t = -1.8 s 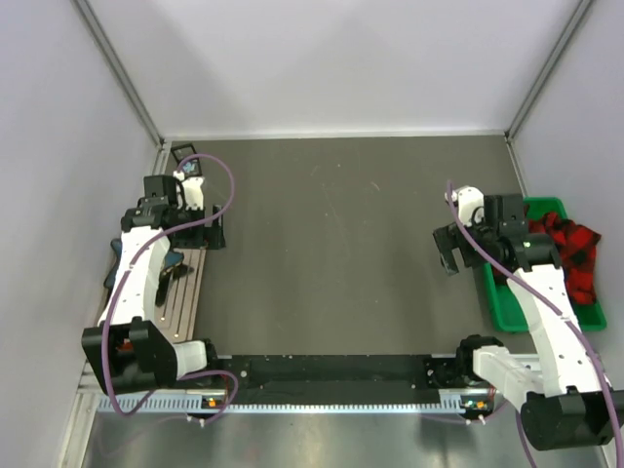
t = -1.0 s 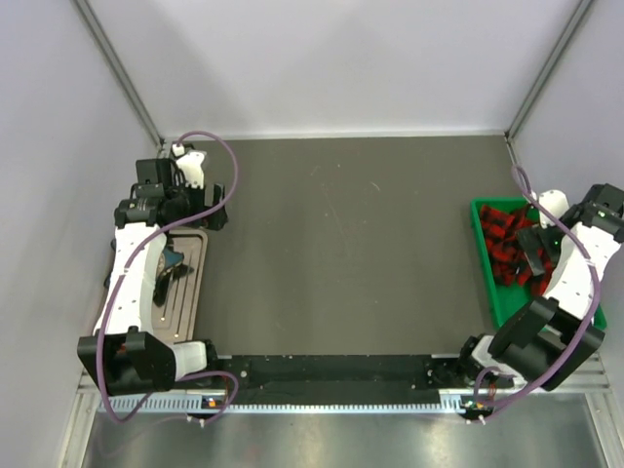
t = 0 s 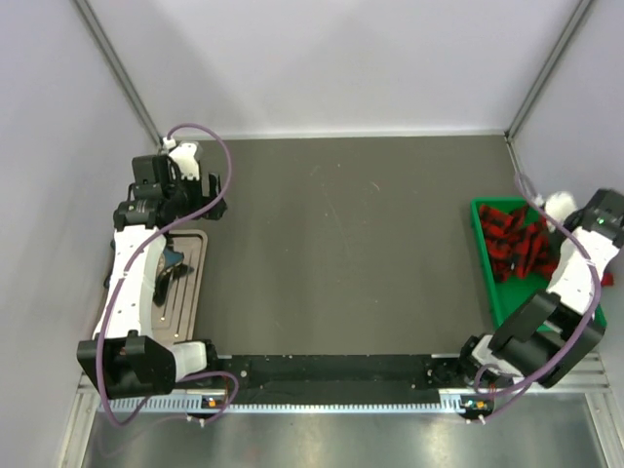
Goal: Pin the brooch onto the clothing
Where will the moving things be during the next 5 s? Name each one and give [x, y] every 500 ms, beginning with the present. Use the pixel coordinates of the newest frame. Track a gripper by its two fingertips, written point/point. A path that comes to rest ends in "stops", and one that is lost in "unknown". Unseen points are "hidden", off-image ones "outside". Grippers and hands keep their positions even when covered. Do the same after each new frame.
red and black plaid shirt: [534, 245] [454, 172] [386, 170] [356, 224] [331, 146] [328, 151] [336, 230] [336, 235] [336, 234] [337, 232] [331, 237]
robot's left gripper: [194, 204]/[225, 207] [199, 202]/[228, 200] [209, 202]/[237, 200] [245, 221]/[263, 234] [234, 192]/[258, 204] [234, 191]/[257, 206] [251, 215]/[267, 234] [273, 238]/[286, 253] [293, 246]/[304, 256] [296, 234]/[296, 234] [283, 216]/[283, 216]
robot's right gripper: [572, 262]/[572, 262] [530, 89]/[530, 89] [418, 108]/[418, 108] [379, 202]/[379, 202] [328, 64]/[328, 64] [358, 103]/[358, 103] [338, 172]/[358, 184] [361, 188]/[383, 183] [344, 212]/[361, 201] [362, 199]/[362, 199] [371, 187]/[389, 177]

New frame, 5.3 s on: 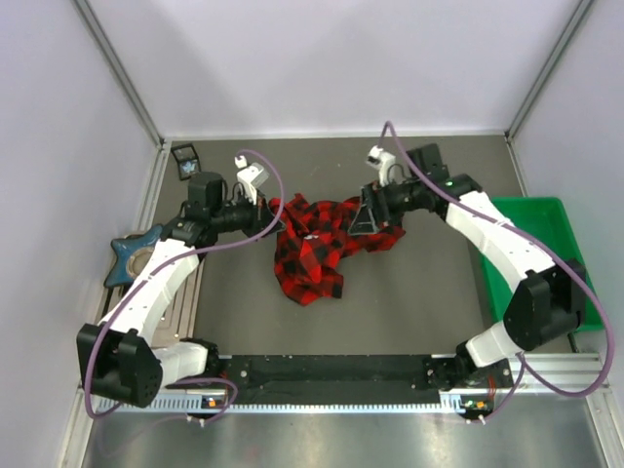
red and black plaid shirt: [327, 241] [329, 238] [334, 233] [335, 243] [338, 270] [327, 270] [327, 270] [326, 270] [330, 253] [351, 217] [347, 255]
robot's left gripper: [285, 225]/[285, 225] [285, 229]/[285, 229] [279, 215]/[279, 215] [272, 128]/[272, 128] [269, 290]/[269, 290] [227, 269]/[227, 269] [232, 273]/[232, 273] [234, 273]/[234, 273] [226, 217]/[226, 217] [292, 233]/[292, 233] [286, 279]/[281, 306]
robot's right gripper: [350, 231]/[364, 222] [310, 245]/[312, 244] [370, 194]/[370, 194] [363, 255]/[363, 255] [377, 259]/[387, 232] [340, 225]/[349, 200] [304, 212]/[302, 181] [288, 215]/[284, 206] [323, 151]/[323, 151] [412, 171]/[412, 171] [418, 261]/[418, 261]

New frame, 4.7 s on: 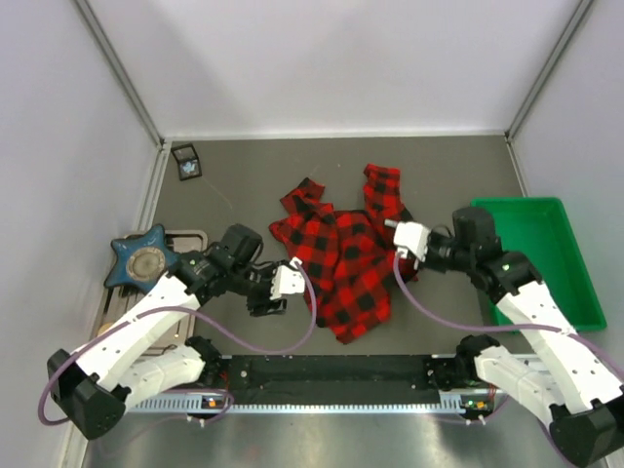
red and black plaid shirt: [346, 254] [348, 256] [351, 256] [350, 256] [344, 257] [341, 260] [340, 261] [341, 259] [345, 241] [362, 197] [374, 186]
robot's left gripper: [287, 289]/[285, 311] [301, 268]/[293, 291] [340, 240]/[331, 259] [339, 236]/[338, 238] [258, 231]/[258, 231] [260, 270]/[251, 301] [283, 297]/[273, 320] [281, 304]/[274, 318] [284, 277]/[284, 277] [261, 144]/[261, 144] [216, 101]/[216, 101]
robot's right gripper: [414, 248]/[414, 248] [417, 262]/[417, 262] [416, 263]/[416, 263] [415, 260]/[415, 260] [417, 256]/[417, 256] [417, 250]/[417, 250] [417, 251]/[417, 251] [417, 251]/[417, 251] [418, 235]/[418, 235] [445, 125]/[445, 125] [517, 67]/[517, 67]

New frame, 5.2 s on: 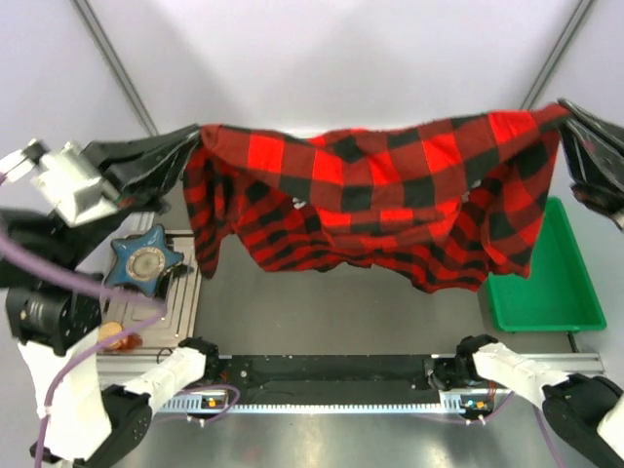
red and black plaid shirt: [375, 195] [365, 271] [350, 302] [346, 308] [346, 308] [346, 308] [346, 301] [343, 281] [341, 276] stops
robot's left gripper: [197, 122]/[197, 122] [189, 178]/[189, 178] [256, 215]/[256, 215] [253, 201]/[263, 214] [290, 218]/[287, 237] [303, 236]/[298, 253] [301, 202]/[301, 202] [292, 189]/[292, 189] [280, 176]/[286, 185] [271, 179]/[283, 194] [274, 200]/[287, 213]
robot's right gripper: [550, 93]/[550, 93] [524, 168]/[524, 168] [417, 195]/[417, 195] [406, 206]/[422, 187] [390, 224]/[390, 200] [381, 239]/[377, 221] [369, 180]/[369, 180] [370, 178]/[371, 176] [390, 166]/[410, 148] [451, 233]/[471, 220] [449, 245]/[464, 239]

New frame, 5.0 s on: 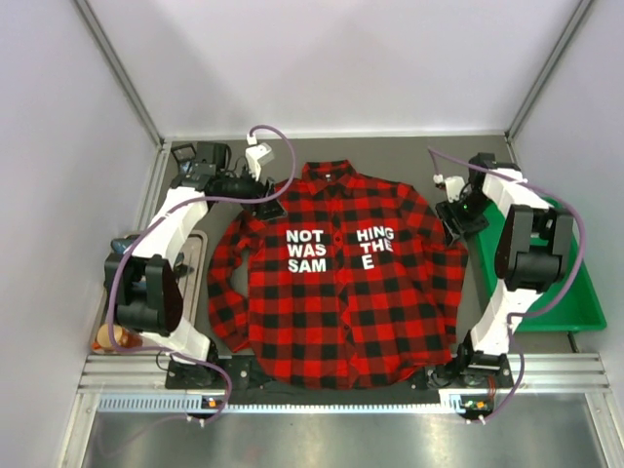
robot's left gripper: [274, 200]/[286, 213] [274, 197]/[287, 211] [273, 203]/[286, 216] [273, 204]/[286, 217] [274, 205]/[286, 218] [274, 203]/[286, 216] [273, 204]/[286, 218] [271, 206]/[284, 220] [265, 211]/[279, 225] [228, 228]/[247, 243] [209, 296]/[222, 317]
robot's right gripper: [448, 246]/[463, 240] [444, 239]/[444, 239] [367, 262]/[369, 261] [427, 268]/[439, 255] [447, 321]/[452, 310] [449, 311]/[449, 311] [480, 232]/[480, 232] [569, 204]/[569, 204] [549, 244]/[550, 244] [535, 252]/[556, 222] [428, 252]/[444, 225]

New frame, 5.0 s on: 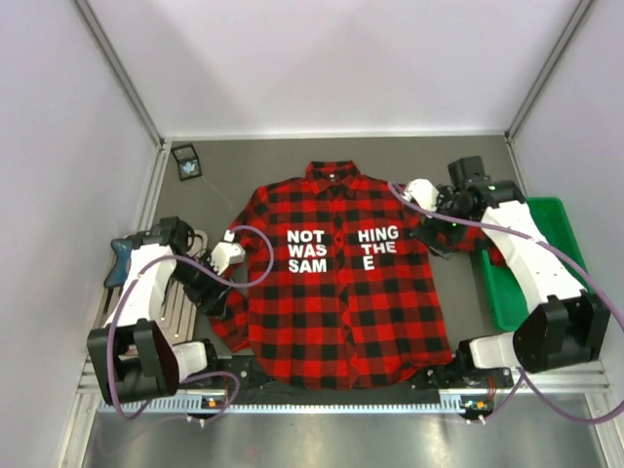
robot's left gripper: [210, 296]/[223, 316] [208, 274]/[226, 289] [218, 277]/[238, 289] [228, 258]/[236, 264] [235, 309]/[230, 342] [244, 316]/[233, 345] [228, 286]/[228, 286] [171, 183]/[171, 183] [132, 218]/[133, 219] [109, 238]/[134, 246] [157, 215]/[186, 235]
robot's right gripper: [433, 252]/[449, 223] [411, 253]/[429, 233] [410, 253]/[428, 235] [411, 255]/[429, 237] [414, 261]/[432, 242] [415, 261]/[433, 242] [415, 261]/[433, 242] [416, 258]/[434, 238] [417, 258]/[434, 237] [417, 259]/[435, 238] [425, 277]/[442, 253]

